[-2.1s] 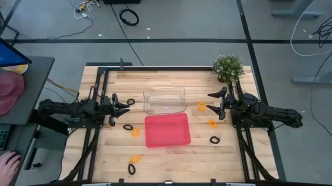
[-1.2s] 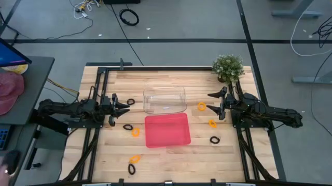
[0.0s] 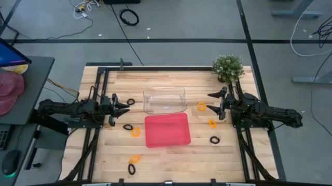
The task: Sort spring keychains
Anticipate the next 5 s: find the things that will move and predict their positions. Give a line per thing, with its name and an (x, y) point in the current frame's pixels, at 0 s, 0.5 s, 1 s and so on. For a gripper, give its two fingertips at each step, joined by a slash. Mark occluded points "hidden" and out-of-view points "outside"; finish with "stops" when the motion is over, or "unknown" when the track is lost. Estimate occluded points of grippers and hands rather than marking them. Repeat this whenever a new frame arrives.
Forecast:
robot's right gripper: (206, 106)/(208, 95) (206, 106)/(208, 95) (206, 106)/(208, 95) (206, 106)/(208, 95) (206, 106)/(208, 95) (206, 106)/(208, 95) (206, 106)/(208, 95) (206, 106)/(208, 95) (207, 104)/(208, 94) (222, 95)/(223, 83) (245, 90)/(243, 78)

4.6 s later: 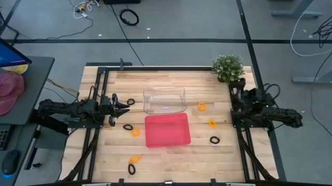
robot's right gripper: (228, 93)/(228, 81) (250, 90)/(248, 77) (276, 92)/(266, 78) (248, 115)/(236, 98) (218, 104)/(223, 86) (232, 91)/(243, 73) (236, 88)/(244, 72) (242, 99)/(246, 75) (245, 126)/(244, 96) (226, 108)/(231, 85) (210, 136)/(207, 118)

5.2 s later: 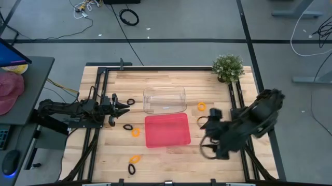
robot's right gripper: (205, 143)/(203, 127) (210, 144)/(212, 131) (216, 144)/(219, 133) (219, 142)/(223, 131) (219, 141)/(223, 131) (216, 142)/(219, 132) (216, 140)/(218, 132) (214, 144)/(214, 137) (210, 146)/(210, 137) (210, 141)/(210, 140) (198, 126)/(198, 126)

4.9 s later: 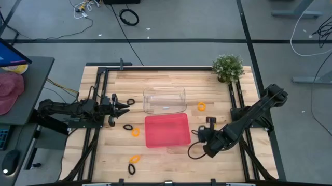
black spring keychain: hidden (178, 118) (181, 117) (181, 118) (181, 118) (181, 117) (181, 118) (181, 120) (180, 121) (173, 126) (173, 126)
robot's right gripper: (202, 132)/(202, 132) (182, 119)/(182, 119) (181, 120)/(181, 120) (181, 121)/(181, 121) (180, 125)/(181, 120) (180, 126)/(182, 117) (179, 126)/(181, 117) (179, 128)/(179, 119) stops

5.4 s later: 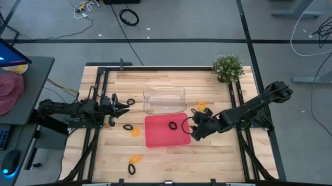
orange spring keychain: hidden hidden hidden hidden hidden hidden (194, 88) (184, 88) (178, 89) stops
robot's right gripper: (191, 125)/(194, 119) (212, 123)/(218, 119) (211, 125)/(217, 122) (211, 124)/(214, 122) (212, 123)/(213, 123) (204, 110)/(204, 110) (191, 92)/(191, 92) (182, 92)/(182, 91) (177, 93)/(177, 92) stops

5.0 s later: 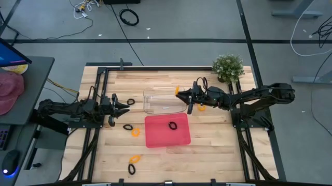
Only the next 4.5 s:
orange spring keychain: (177, 90) (178, 96) (178, 99) stops
robot's right gripper: (176, 95)/(177, 93) (175, 98)/(178, 89) (175, 98)/(178, 89) (181, 101)/(184, 92) (193, 102)/(200, 96) (200, 104)/(208, 98) (199, 106)/(207, 100) (200, 109)/(207, 104) (200, 107)/(205, 103) (196, 103)/(201, 99)

